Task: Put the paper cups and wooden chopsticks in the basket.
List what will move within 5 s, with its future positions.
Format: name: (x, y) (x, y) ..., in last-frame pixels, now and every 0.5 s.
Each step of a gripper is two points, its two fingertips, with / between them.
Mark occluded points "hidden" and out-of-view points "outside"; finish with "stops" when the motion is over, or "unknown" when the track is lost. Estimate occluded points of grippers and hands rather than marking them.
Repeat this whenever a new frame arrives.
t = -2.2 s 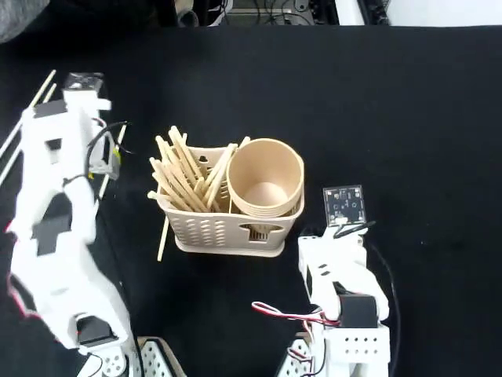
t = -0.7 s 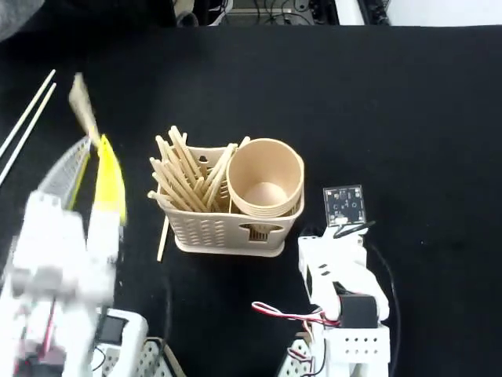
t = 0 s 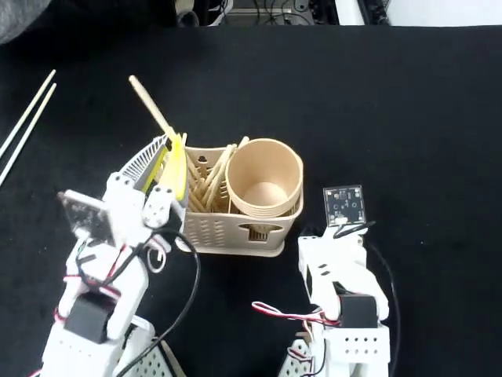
beige plastic basket: (231, 202) (231, 202) (229, 202) (221, 218) (219, 221) (219, 221) (219, 221) (219, 221) (219, 221) (220, 221) (224, 216)
stack of paper cups: (265, 181) (265, 181) (263, 179) (248, 213) (244, 221) (244, 221) (244, 221) (244, 221) (244, 221) (246, 221) (252, 217)
wooden chopstick: (166, 128) (166, 180) (155, 185) (126, 215) (144, 207) (150, 200) stops
left gripper: (167, 135)/(177, 135) (162, 158)/(205, 163) (55, 160)/(99, 150) (24, 153)/(54, 147) (50, 151)/(82, 147) (79, 180)/(110, 179) (108, 217)/(135, 218) (78, 211)/(90, 207) (70, 209)/(79, 205) stops
right gripper: (307, 229)/(316, 229) (307, 229)/(316, 229) (307, 229)/(316, 229) (307, 229)/(316, 229) (307, 229)/(316, 229) (321, 220)/(331, 218) (338, 209)/(349, 205) (359, 188)/(378, 186) (291, 186)/(323, 176) (273, 205)/(295, 196) (280, 212)/(293, 207)

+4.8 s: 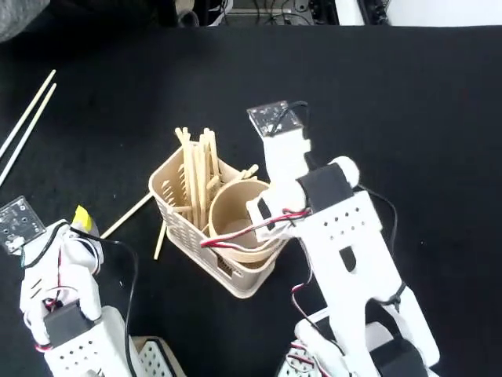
beige plastic basket: (221, 221) (231, 203) (253, 165) (264, 155) stops
stack of paper cups: (248, 221) (261, 201) (284, 151) (298, 135) stops
bundle of wooden chopsticks: (201, 184) (198, 176) (217, 134) (231, 120) stops
wooden chopstick: (150, 196) (150, 196) (150, 196) (150, 196) (150, 196) (148, 197) (147, 197) (147, 197) (147, 197) (151, 199) (160, 205)
left gripper: (71, 210)/(79, 206) (71, 210)/(79, 206) (71, 210)/(79, 206) (71, 210)/(79, 206) (71, 210)/(79, 206) (48, 233)/(55, 228) (42, 253)/(49, 248) (48, 260)/(55, 255) stops
right gripper: (273, 218)/(286, 212) (291, 195)/(303, 190) (310, 148)/(322, 143) (325, 134)/(343, 128) (339, 130)/(369, 118) (218, 200)/(245, 186) (151, 214)/(183, 204) (145, 190)/(178, 189) (147, 181)/(180, 186) (150, 180)/(178, 184) (159, 175)/(174, 177)

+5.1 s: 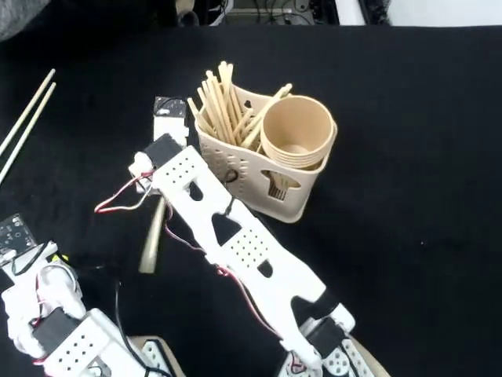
wooden chopstick: (162, 206) (150, 206) (116, 164) (130, 116) (156, 95) (181, 91) (206, 86) (236, 64) (237, 50) (229, 62) (225, 87)
wooden chopstick: (166, 195) (147, 195) (108, 144) (118, 94) (145, 75) (174, 74) (203, 72) (236, 52) (236, 40) (232, 63) (230, 95)
right gripper: (161, 174)/(173, 176) (143, 175)/(152, 175) (105, 142)/(116, 139) (110, 93)/(124, 85) (134, 76)/(150, 67) (165, 81)/(180, 74) (195, 87)/(210, 81) (228, 69)/(246, 64) (228, 41)/(244, 36) (225, 49)/(248, 39) (231, 58)/(272, 42)

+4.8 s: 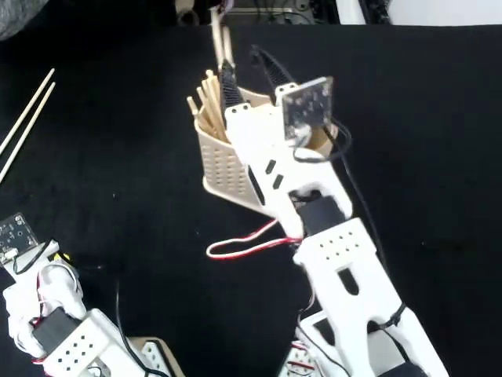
wooden chopstick: (223, 75) (230, 111) (231, 116) stops
wooden chopstick: (231, 85) (230, 114) stops
left gripper: (49, 258)/(56, 253) (49, 258)/(56, 253) (49, 258)/(56, 253) (50, 259)/(57, 253) (51, 259)/(58, 254) (52, 259)/(59, 254) (52, 260)/(59, 254) (53, 249)/(61, 245) (41, 232)/(54, 228) (0, 201)/(22, 189) (0, 175)/(21, 162)
right gripper: (224, 61)/(253, 47) (244, 51)/(308, 32) (295, 105)/(342, 93) (320, 160)/(346, 155) (310, 206)/(320, 203) (303, 220)/(311, 217) (301, 221)/(309, 219) (288, 236)/(296, 233) (287, 240)/(296, 237) (282, 234)/(292, 231) (260, 251)/(269, 246)

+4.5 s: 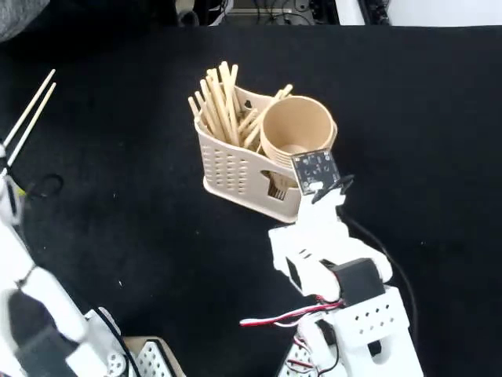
wooden chopstick: (20, 123) (20, 123) (20, 123) (21, 123) (34, 129) (57, 144) (77, 156) (97, 167) (97, 168) (96, 159) (91, 152)
wooden chopstick: (24, 138) (24, 138) (24, 138) (24, 138) (35, 140) (59, 147) (81, 156) (103, 164) (103, 162) (99, 155) (93, 149)
left gripper: (0, 203)/(22, 191) (0, 177)/(21, 163) (0, 151)/(20, 136) (3, 127)/(13, 108) (20, 133)/(31, 124) (42, 148)/(51, 142) (62, 155)/(72, 151) (82, 163)/(93, 159) (79, 164)/(104, 159) (90, 150)/(101, 146) (88, 145)/(99, 142)
right gripper: (284, 233)/(293, 230) (262, 250)/(270, 245) (239, 266)/(247, 260) (226, 277)/(233, 270) stops

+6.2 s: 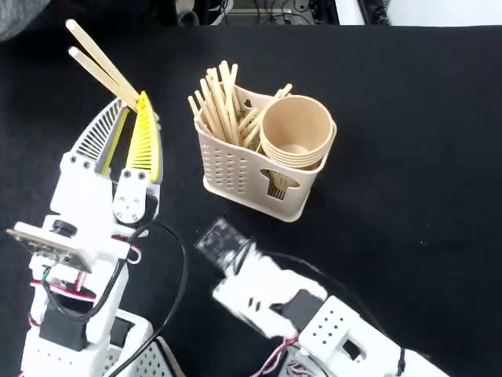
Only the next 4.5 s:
wooden chopstick: (113, 72) (120, 72) (127, 72) (204, 59) (216, 59) (220, 91) (224, 114) stops
wooden chopstick: (114, 88) (123, 88) (132, 87) (206, 68) (218, 68) (220, 99) (223, 122) stops
left gripper: (125, 96)/(144, 92) (140, 99)/(160, 94) (155, 101)/(176, 96) (207, 69)/(223, 69) (213, 73)/(225, 75) (211, 84)/(235, 87) (184, 110)/(213, 112) (118, 160)/(138, 158) (84, 209)/(96, 207) (92, 239)/(100, 237)
right gripper: (220, 276)/(227, 269) (224, 262)/(231, 255) (229, 247)/(236, 241) (229, 247)/(236, 241) (230, 248)/(237, 242) (230, 248)/(237, 242) (237, 247)/(245, 242) (256, 245)/(264, 241) (280, 248)/(288, 244) (299, 253)/(308, 251)

